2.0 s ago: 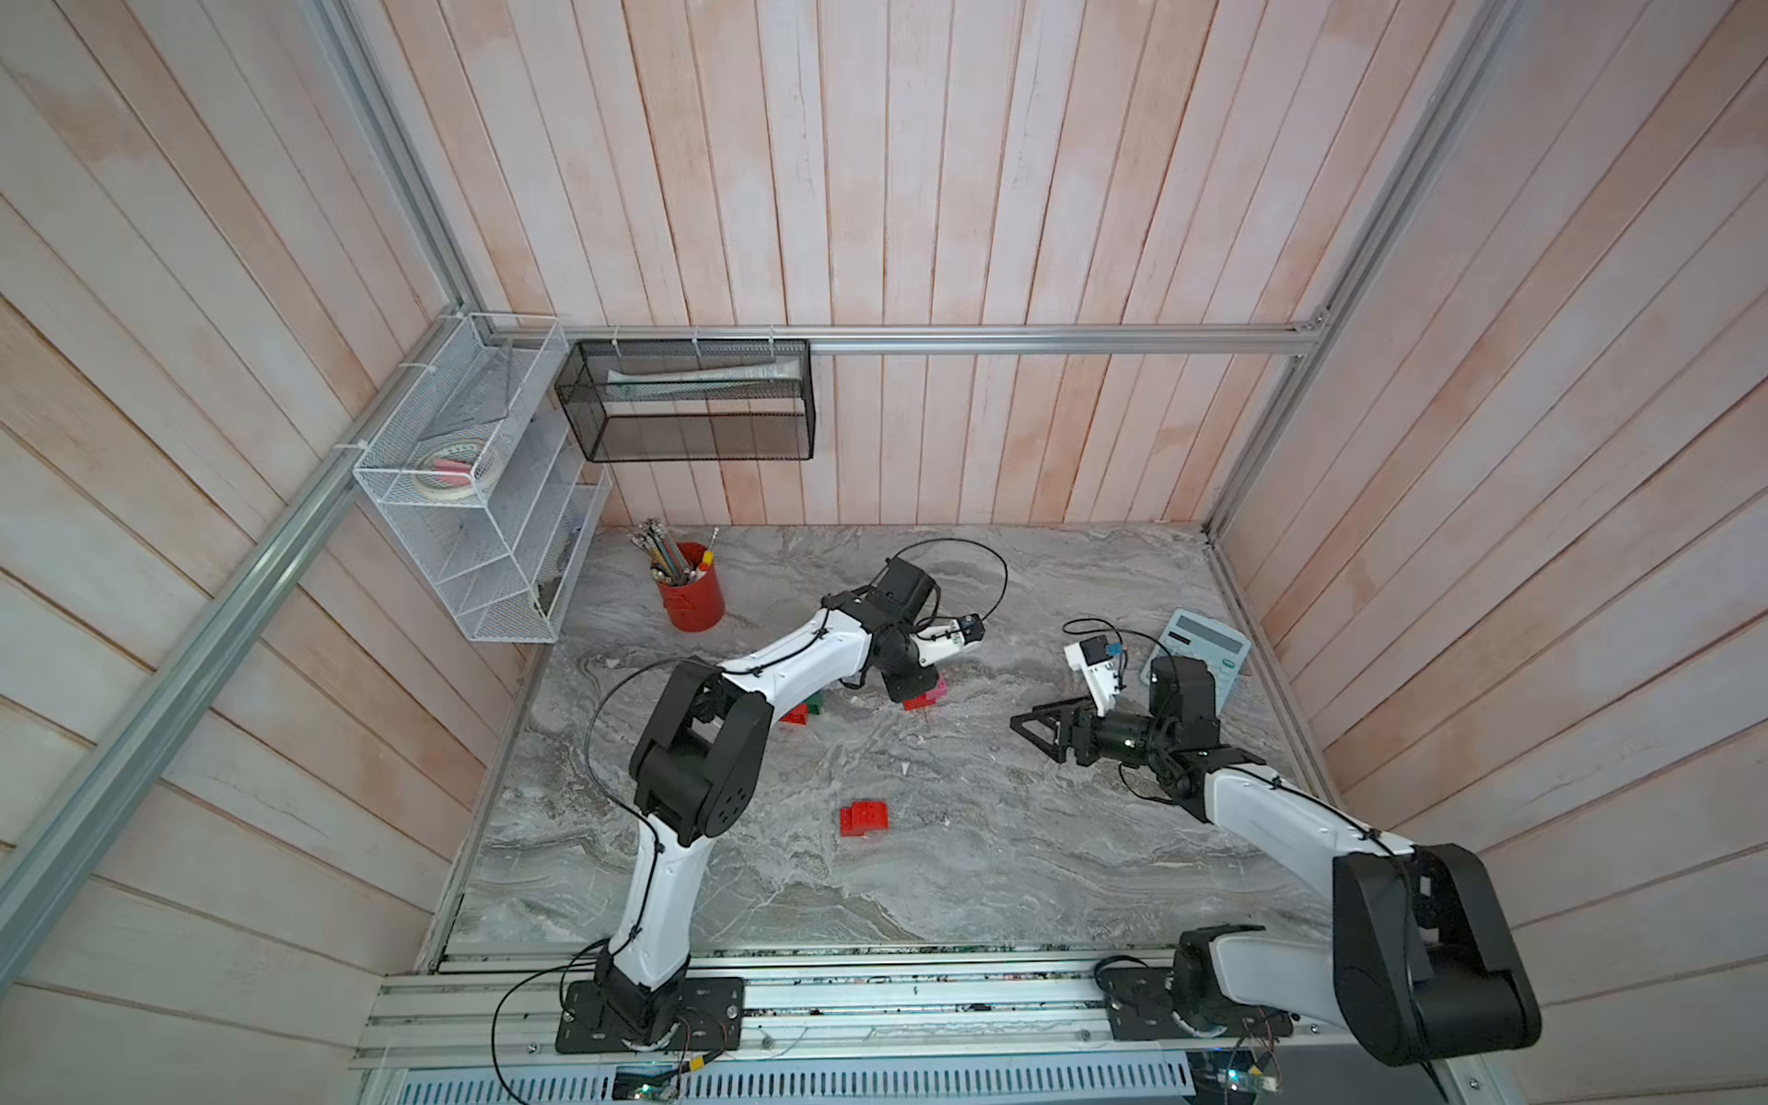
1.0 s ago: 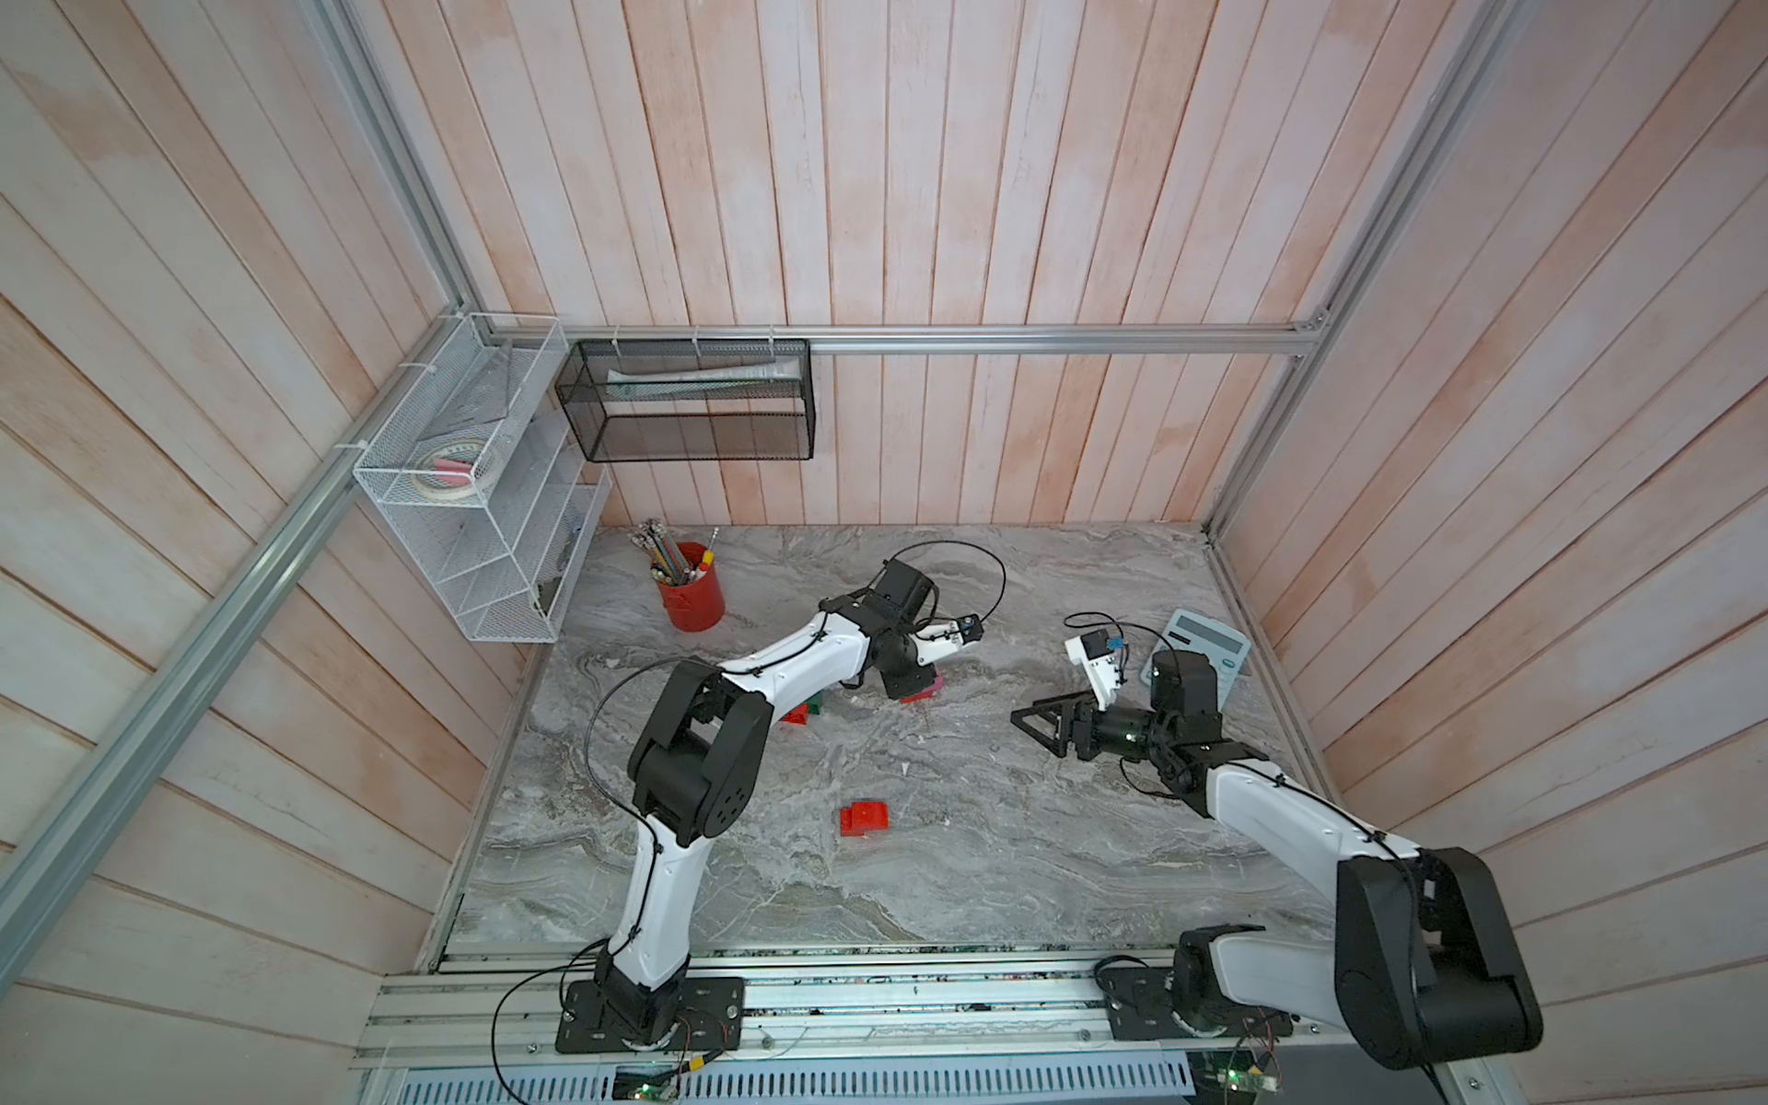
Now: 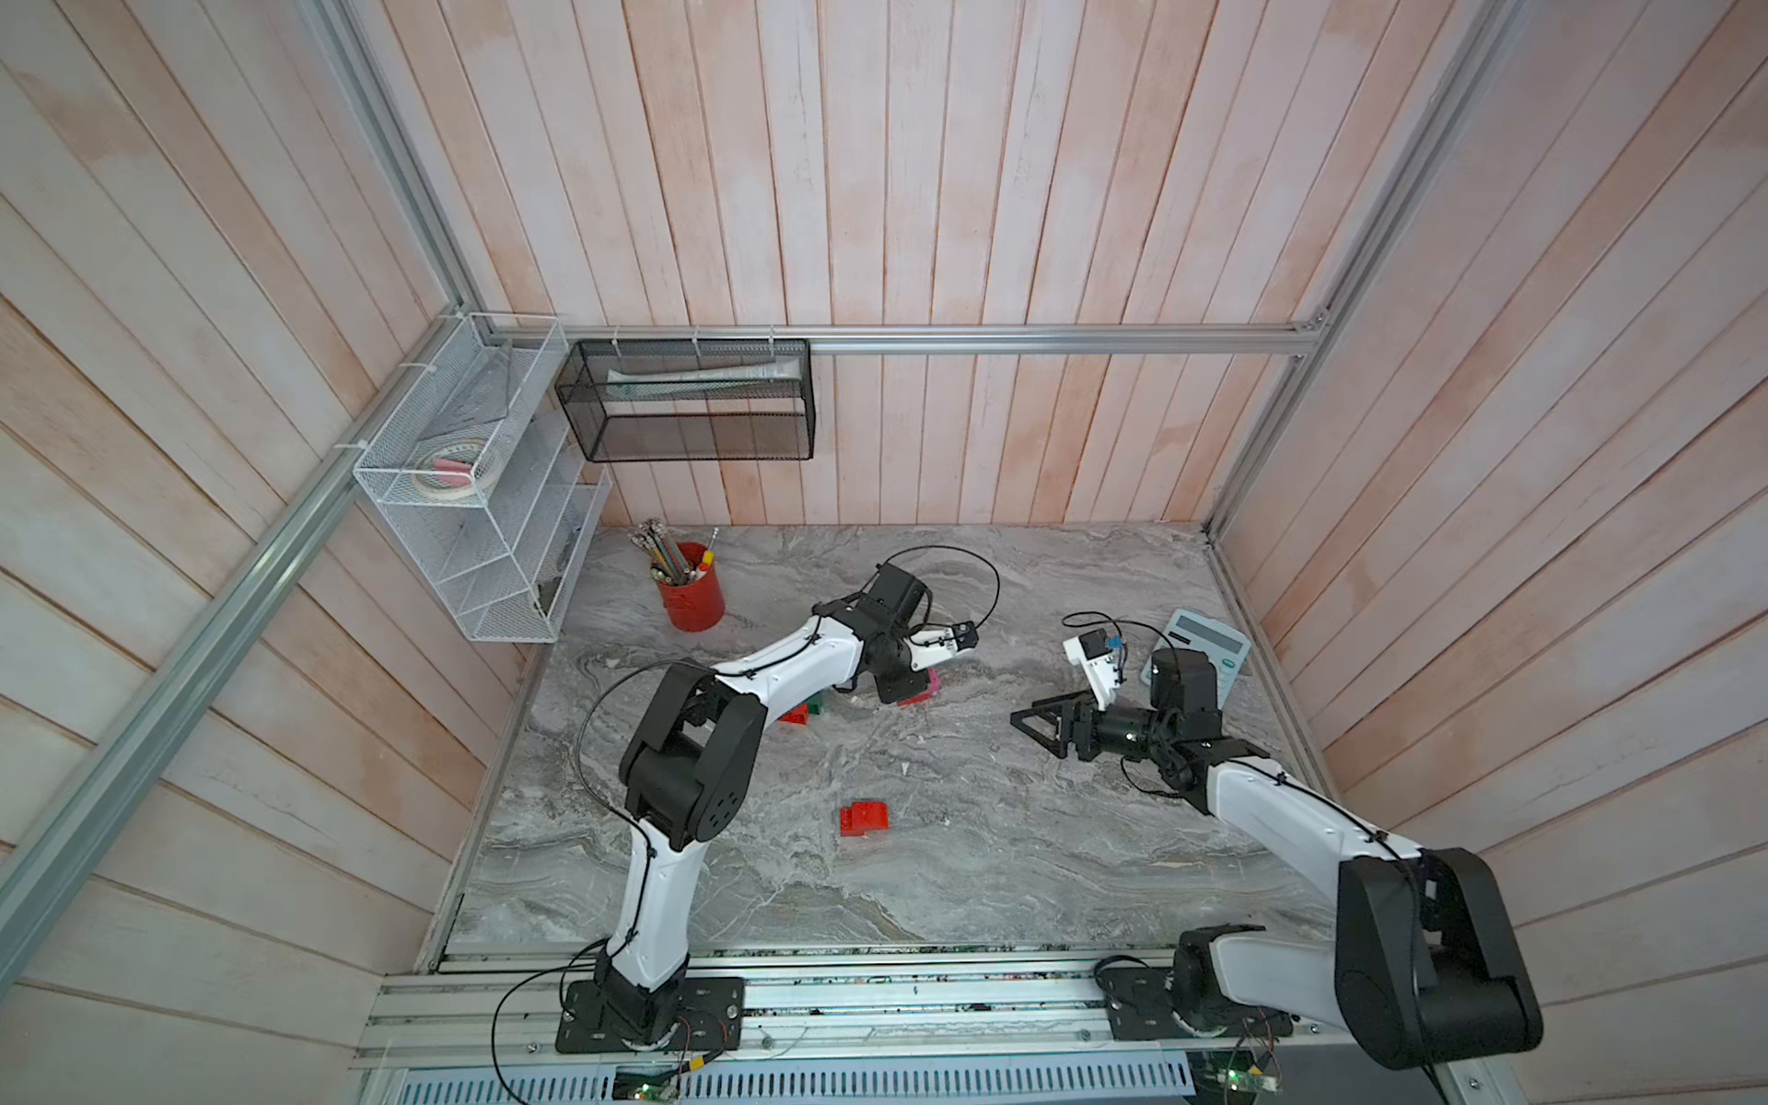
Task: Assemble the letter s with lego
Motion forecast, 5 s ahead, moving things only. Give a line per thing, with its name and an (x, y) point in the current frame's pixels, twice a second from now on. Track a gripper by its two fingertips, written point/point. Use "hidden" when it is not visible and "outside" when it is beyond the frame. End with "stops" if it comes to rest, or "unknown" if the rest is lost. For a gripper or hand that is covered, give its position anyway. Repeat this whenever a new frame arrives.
lime green lego brick: hidden hidden hidden hidden (848, 718) hidden hidden hidden (906, 669) (919, 671) (929, 674)
robot's left gripper: (915, 666)/(920, 685) (920, 676)/(924, 696) (927, 696)/(928, 716) (919, 703)/(922, 738) (892, 678)/(902, 720) (849, 685)/(867, 719) (842, 710)/(851, 724) (860, 674)/(871, 683) (899, 678)/(909, 678) (911, 678)/(920, 678) (916, 675)/(927, 675)
robot's right gripper: (1013, 717)/(1033, 708) (1014, 718)/(1033, 708) (1014, 717)/(1034, 707) (1016, 712)/(1035, 702) (1019, 712)/(1039, 700) (1021, 721)/(1041, 709) (1022, 725)/(1041, 714) (1005, 722)/(1027, 700) (948, 720)/(974, 669) (916, 692)/(937, 646) (914, 686)/(922, 663)

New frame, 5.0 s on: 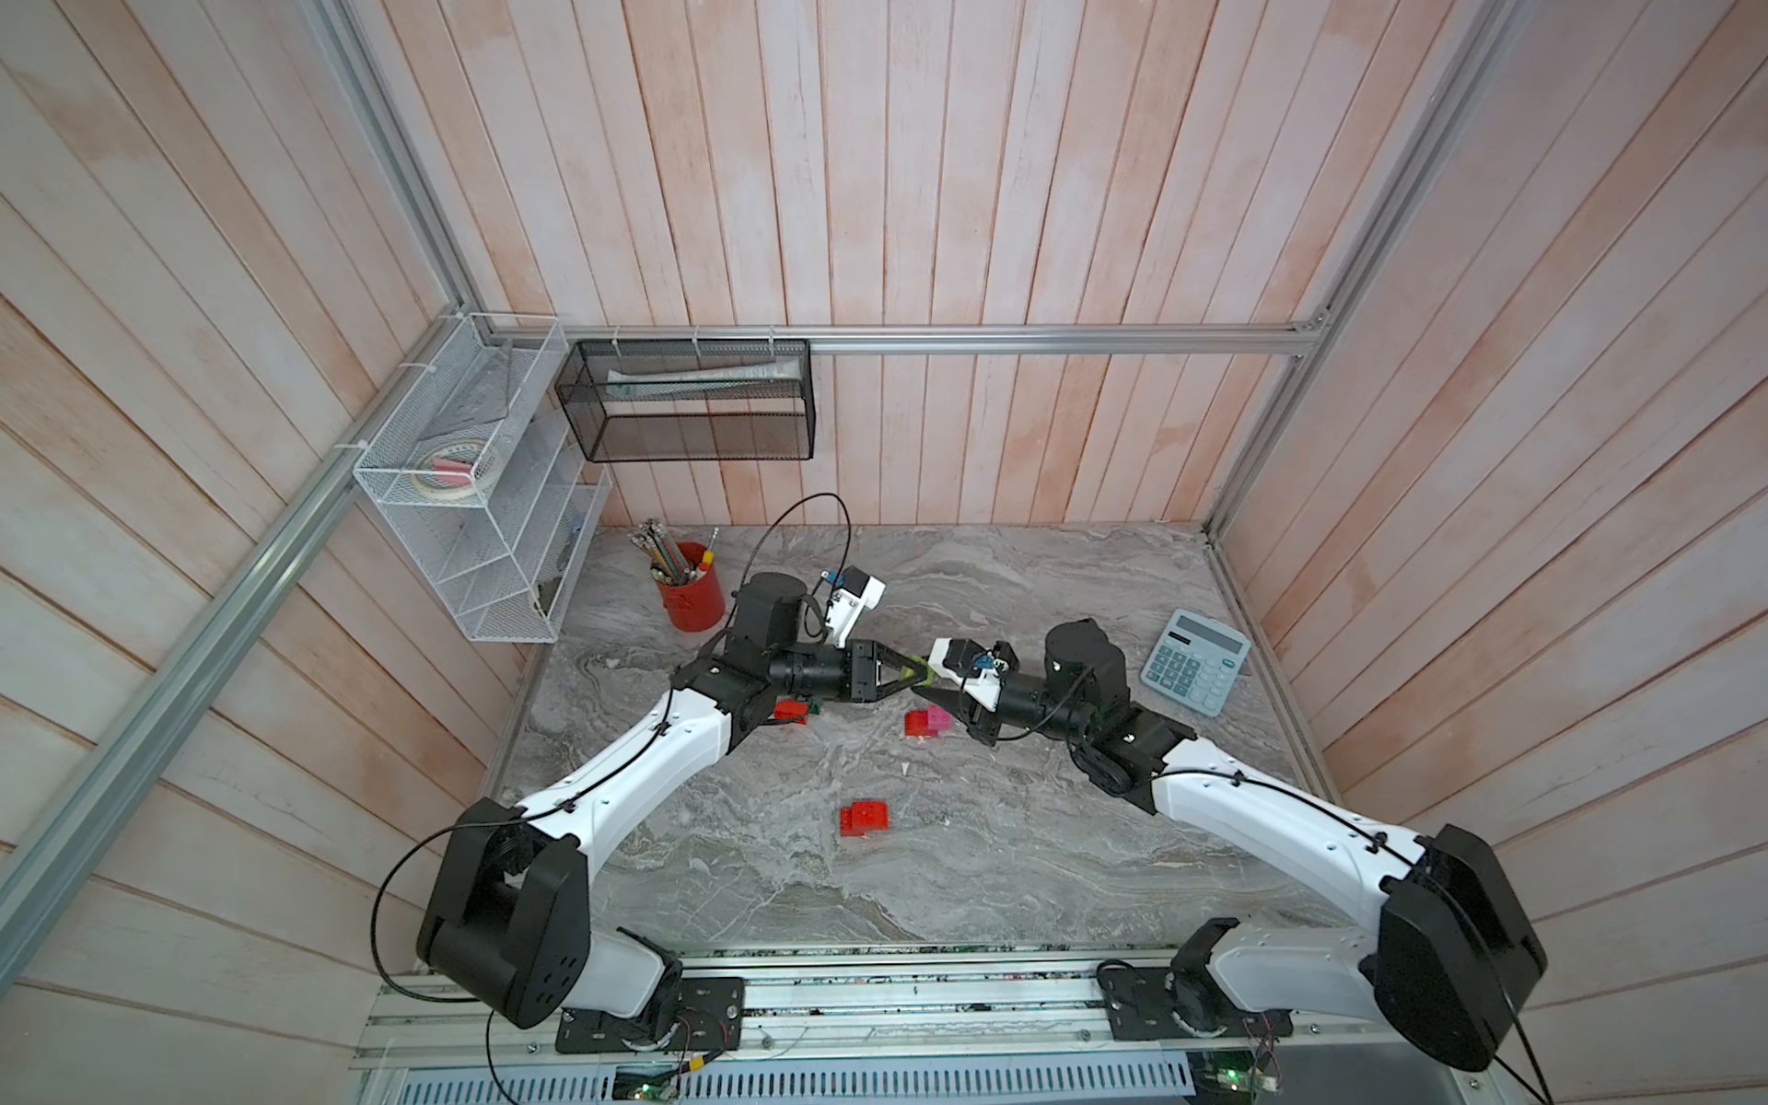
lime green lego brick: (928, 674) (945, 674) (956, 685) (946, 701) (932, 760) (928, 780) (928, 782) (928, 782) (931, 763) (938, 714) (929, 705)
robot's left gripper: (916, 674)/(926, 674) (910, 673)/(936, 674) (859, 657)/(894, 661) (810, 680)/(849, 685) (793, 702)/(831, 705) stops
robot's right gripper: (914, 686)/(922, 663) (931, 686)/(939, 662) (959, 699)/(964, 676) (945, 710)/(946, 689) (933, 787)/(930, 765) (932, 792)/(930, 770) (931, 798)/(929, 772) (927, 797)/(925, 772) (928, 788)/(927, 767) (937, 725)/(938, 704) (930, 719)/(930, 699)

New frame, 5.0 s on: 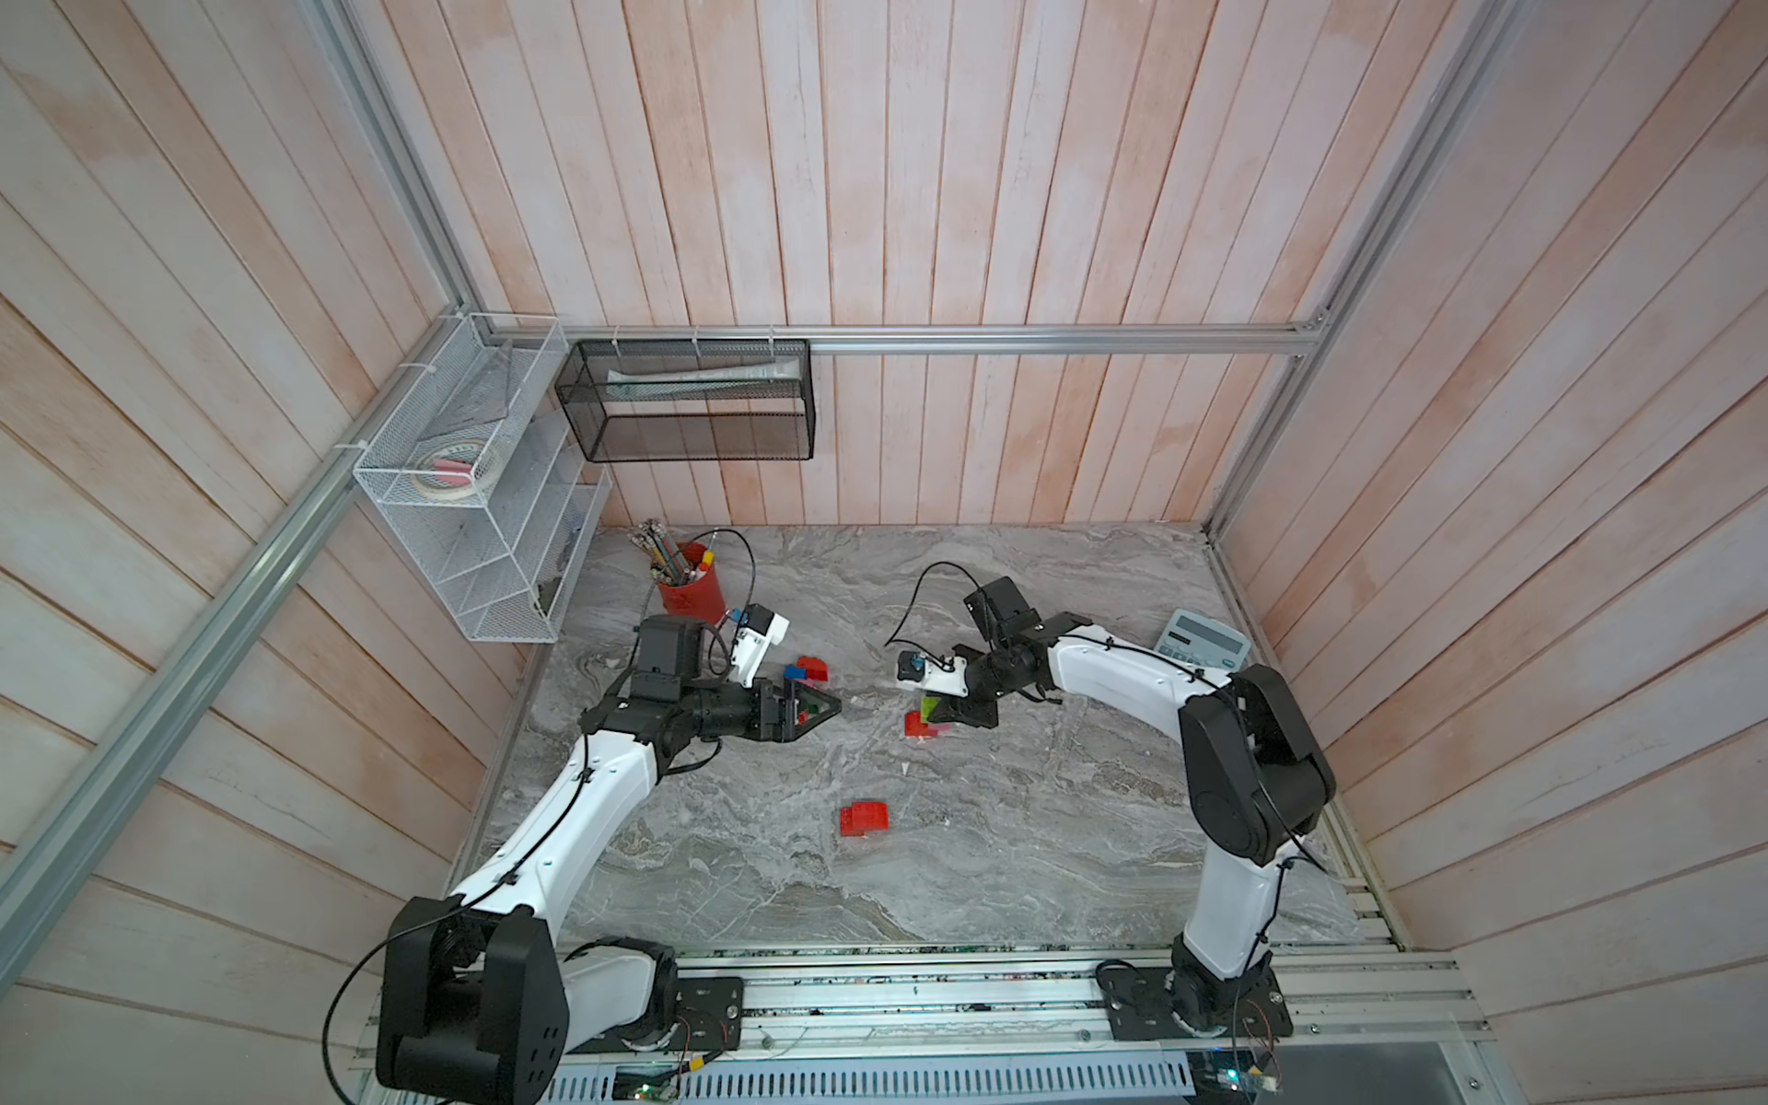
red lego brick: (865, 818) (865, 818) (865, 818) (865, 818) (865, 818) (865, 818) (865, 818) (865, 818) (874, 794) (886, 764) (898, 735)
robot's left gripper: (806, 703)/(839, 706) (807, 705)/(839, 708) (806, 708)/(839, 713) (806, 712)/(839, 716) (806, 716)/(837, 722) (810, 724)/(840, 750) (837, 782)/(855, 832) (851, 792)/(860, 846) (851, 806)/(855, 842) (855, 806)/(858, 829) (881, 734)/(886, 756)
robot's right gripper: (930, 719)/(930, 699) (930, 718)/(929, 699) (931, 718)/(930, 698) (927, 720)/(926, 700) (925, 719)/(923, 698) (929, 708)/(929, 670) (960, 762)/(975, 727) (974, 785)/(995, 759) (977, 783)/(999, 759) (979, 781)/(1000, 758) (980, 747)/(1001, 739)

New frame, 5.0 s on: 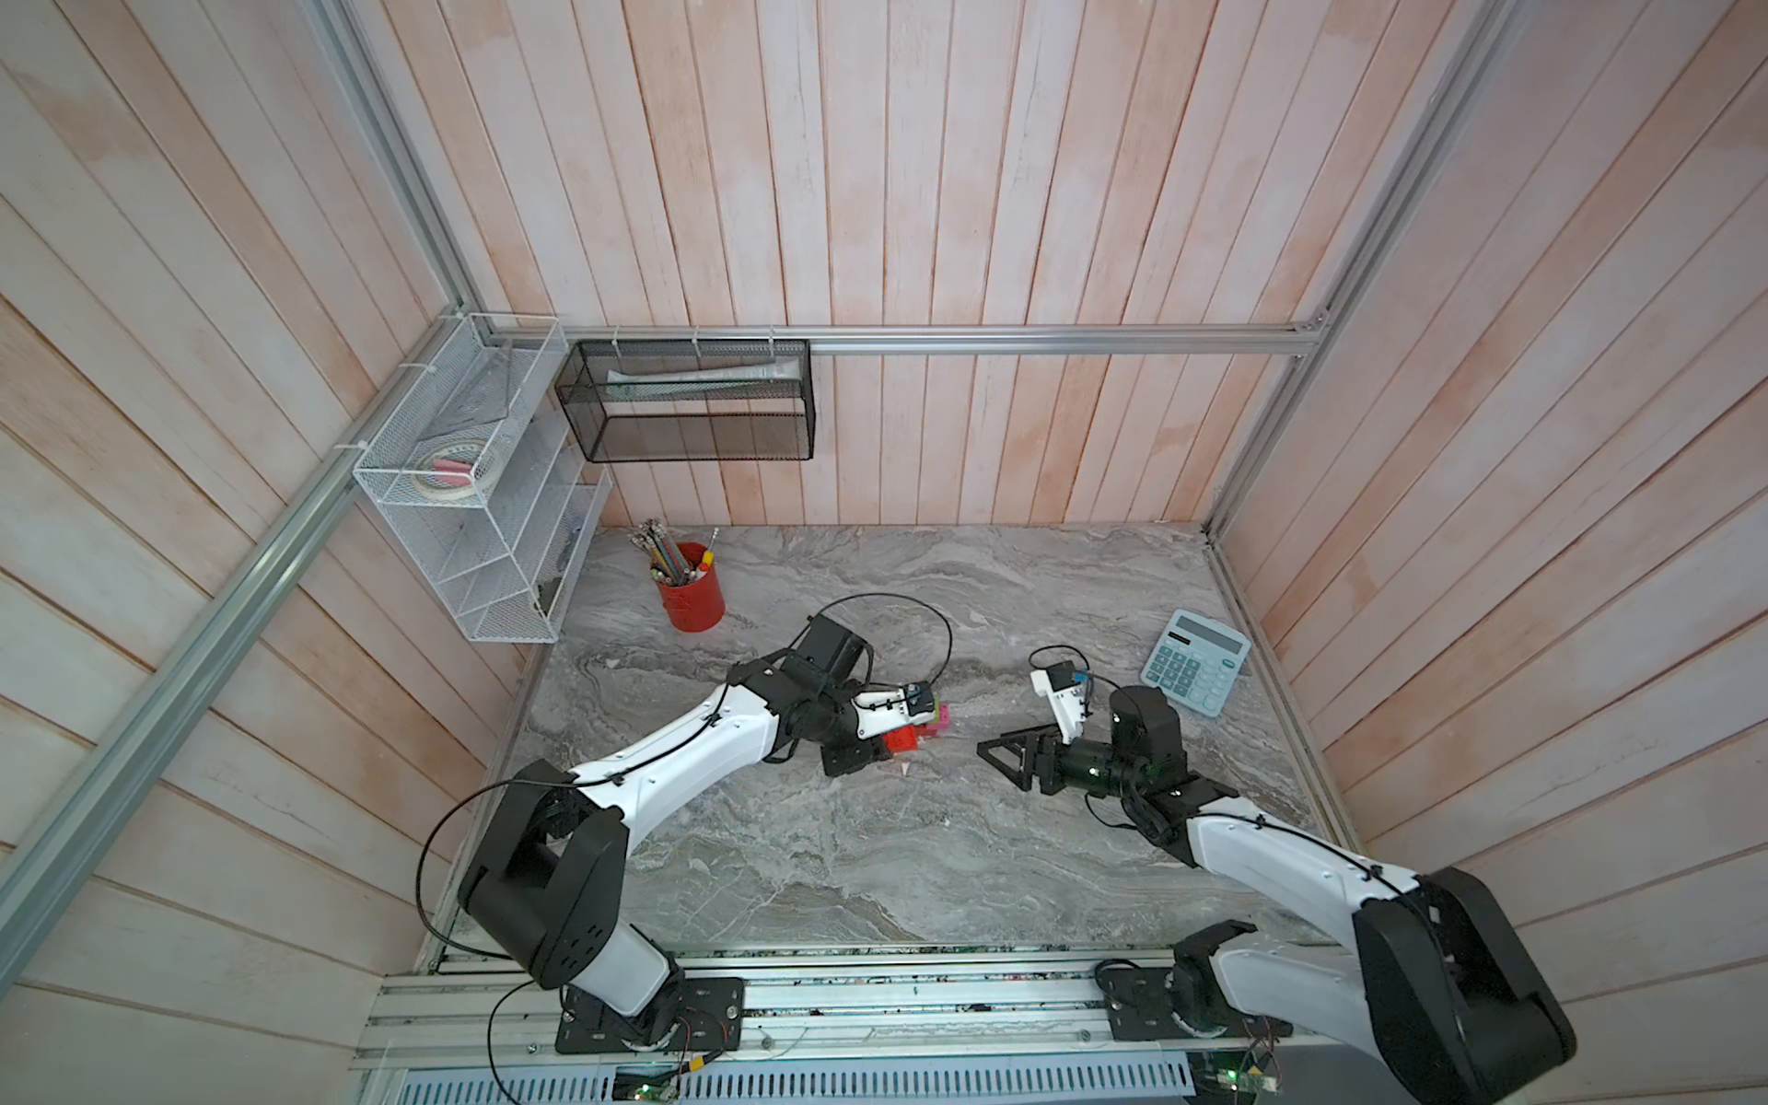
red lego brick: (898, 735) (920, 696) stops
robot's left gripper: (881, 734)/(886, 756) (909, 695)/(913, 717) stops
robot's right gripper: (980, 747)/(1001, 739) (958, 718)/(972, 731) (942, 700)/(951, 717) stops

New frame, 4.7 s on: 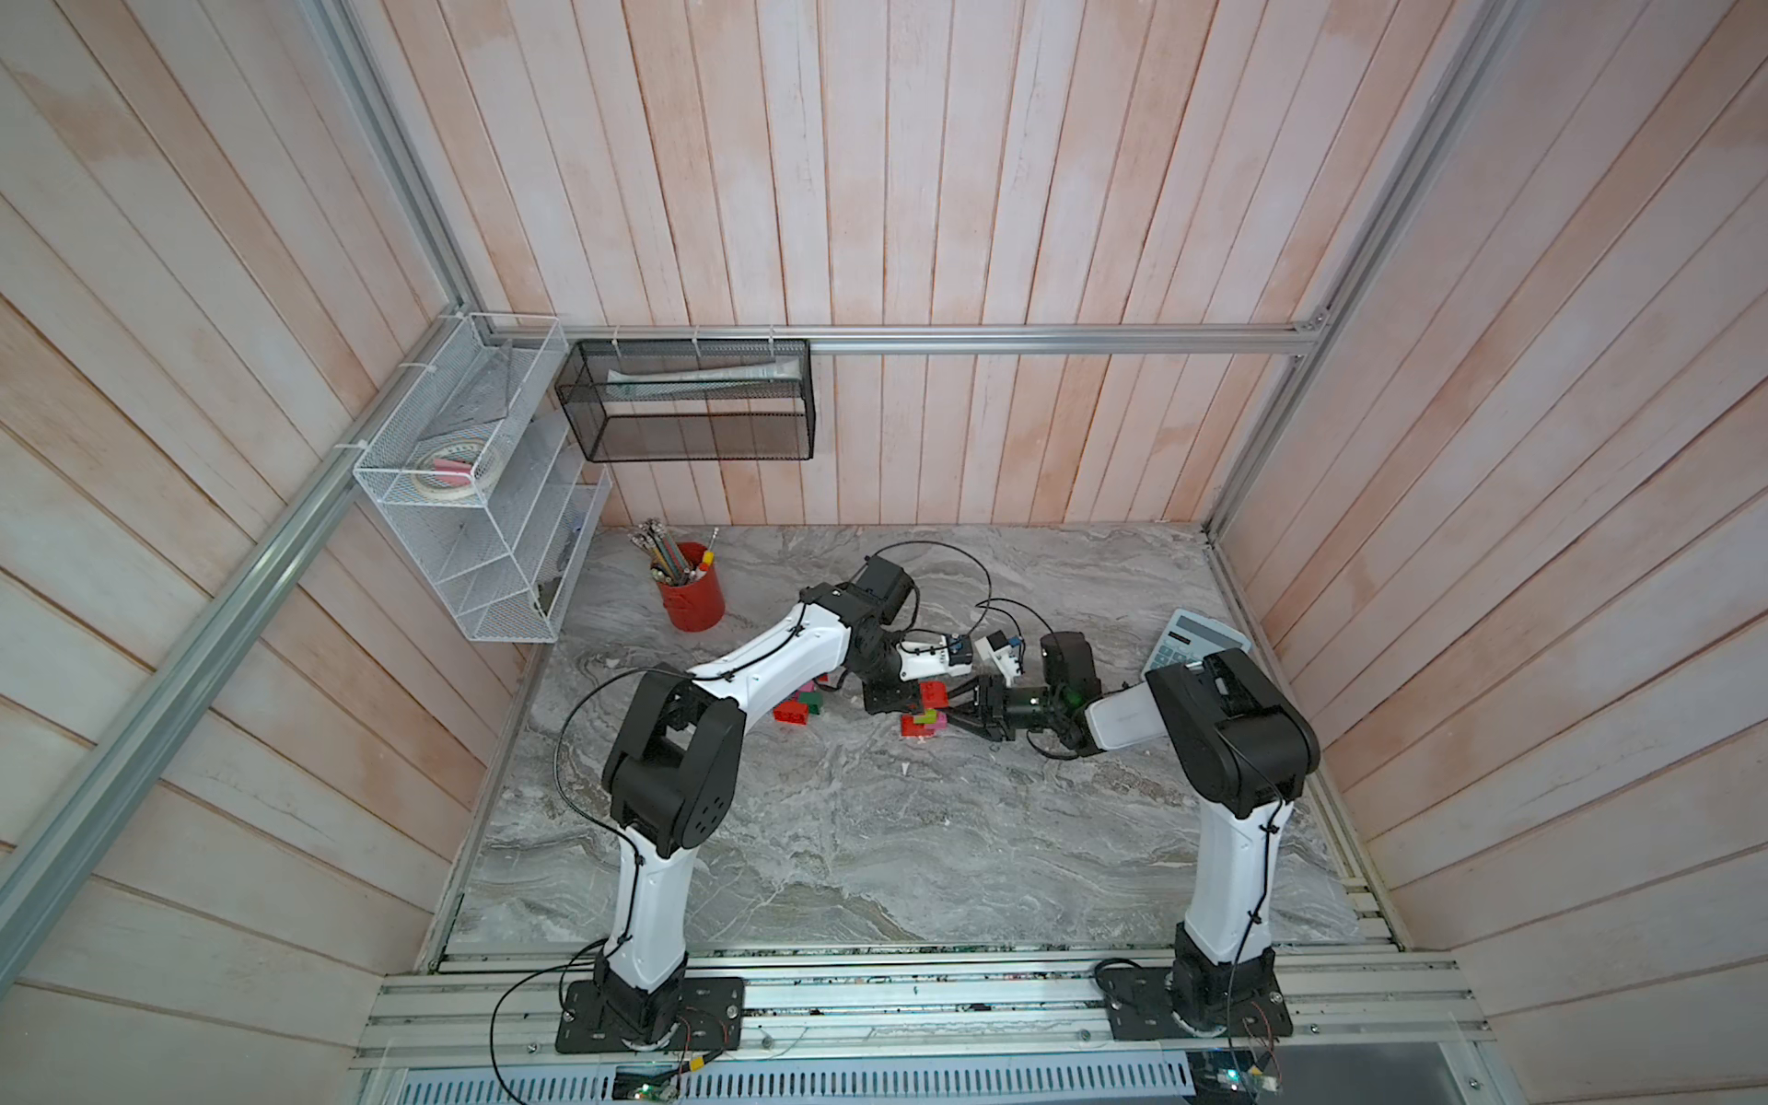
lime green lego brick: (925, 715) (925, 715) (925, 716) (925, 718) (923, 718) (921, 716) (920, 714) (913, 712) (902, 711) (891, 710) (884, 713)
red lego brick: (928, 696) (928, 696) (929, 697) (930, 699) (928, 699) (926, 699) (924, 699) (915, 696) (902, 692) (889, 690) (873, 699)
robot's left gripper: (913, 690)/(916, 710) (913, 691)/(916, 711) (910, 683)/(916, 711) (908, 678)/(915, 713) (900, 653)/(913, 697) (880, 634)/(899, 680) (868, 643)/(888, 690) (867, 644)/(887, 691) (859, 642)/(881, 687) stops
robot's right gripper: (934, 707)/(944, 719) (933, 706)/(943, 718) (933, 707)/(942, 720) (940, 713)/(951, 727) (956, 716)/(973, 707) (938, 736)/(960, 702) (928, 724)/(944, 695) (926, 722)/(934, 704) (913, 712)/(920, 699) stops

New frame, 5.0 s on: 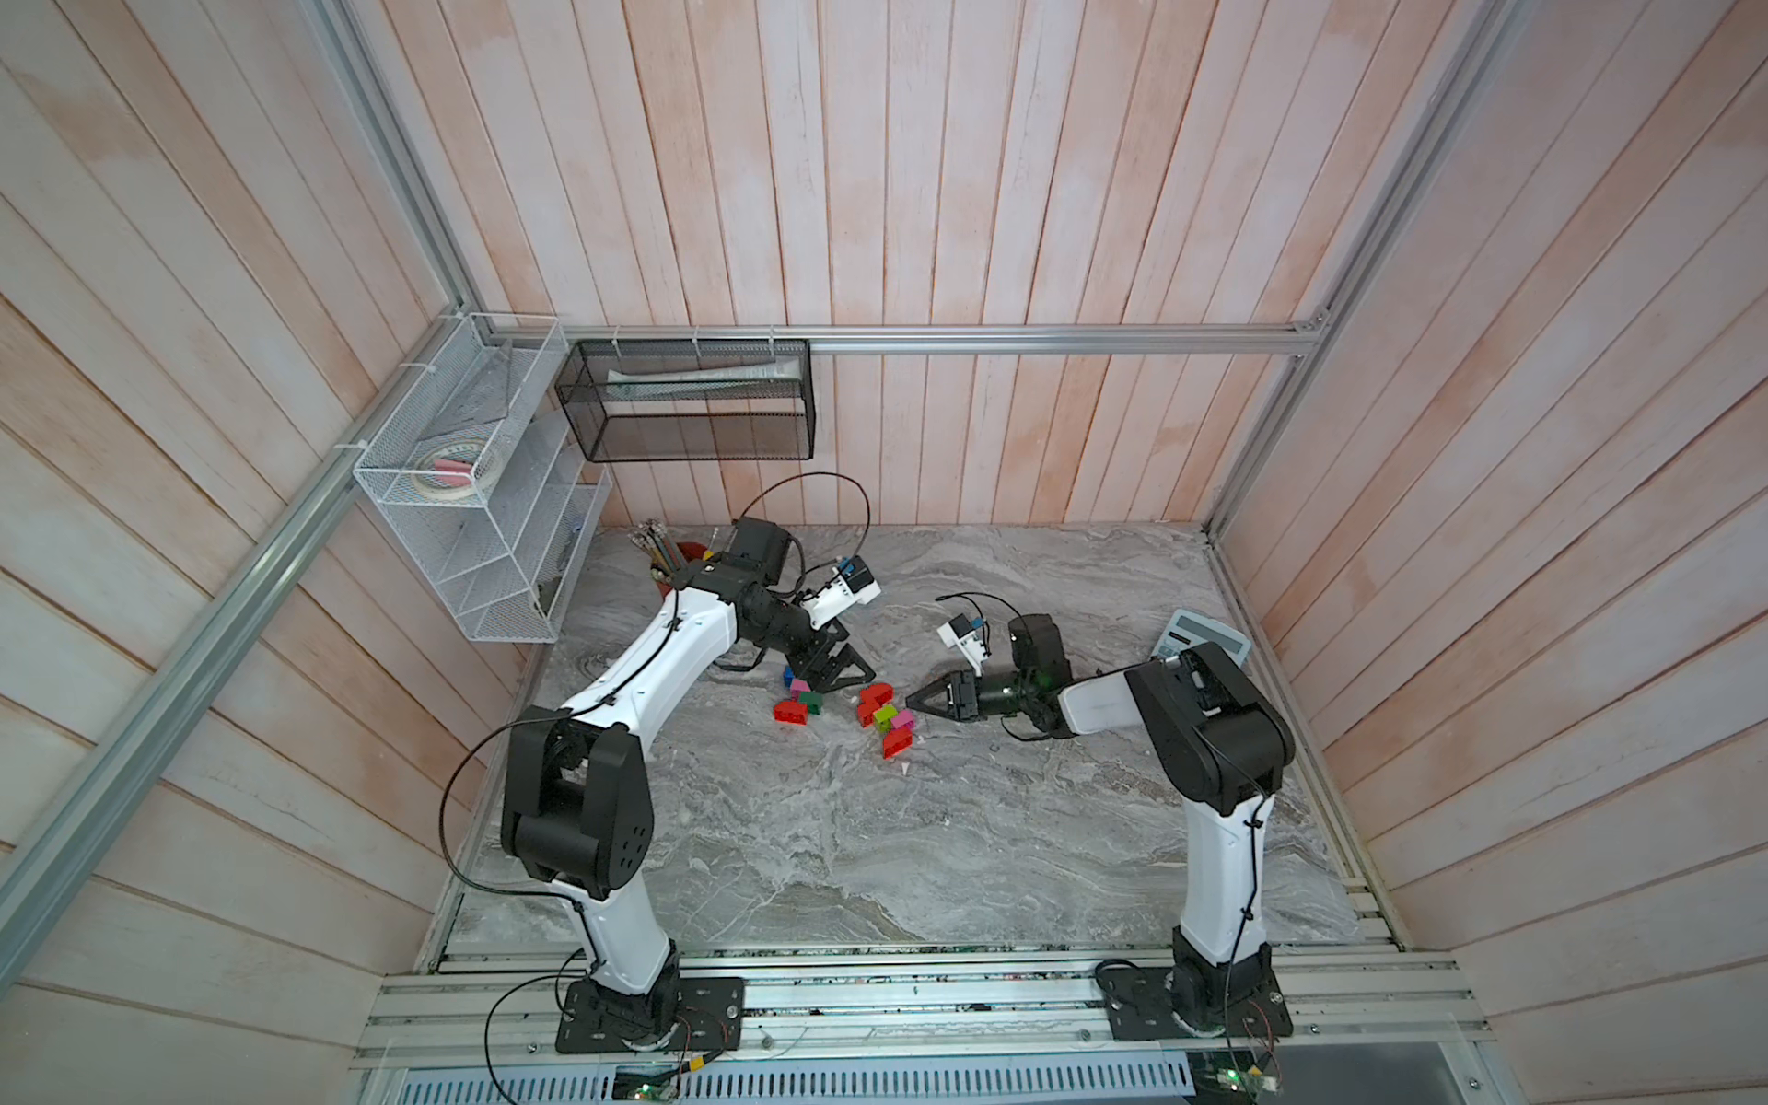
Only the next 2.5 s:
red and pink lego piece: (898, 735) (898, 734) (898, 732) (884, 712) stops
robot's left gripper: (847, 637)/(871, 677) (816, 643)/(854, 678) (783, 668)/(825, 697) (769, 665)/(813, 692) (767, 661)/(811, 688) (701, 686)/(763, 697)
robot's right gripper: (907, 703)/(913, 705) (910, 737)/(921, 736) (871, 778)/(887, 773) (854, 743)/(872, 738) (847, 733)/(865, 728) (962, 663)/(987, 652)

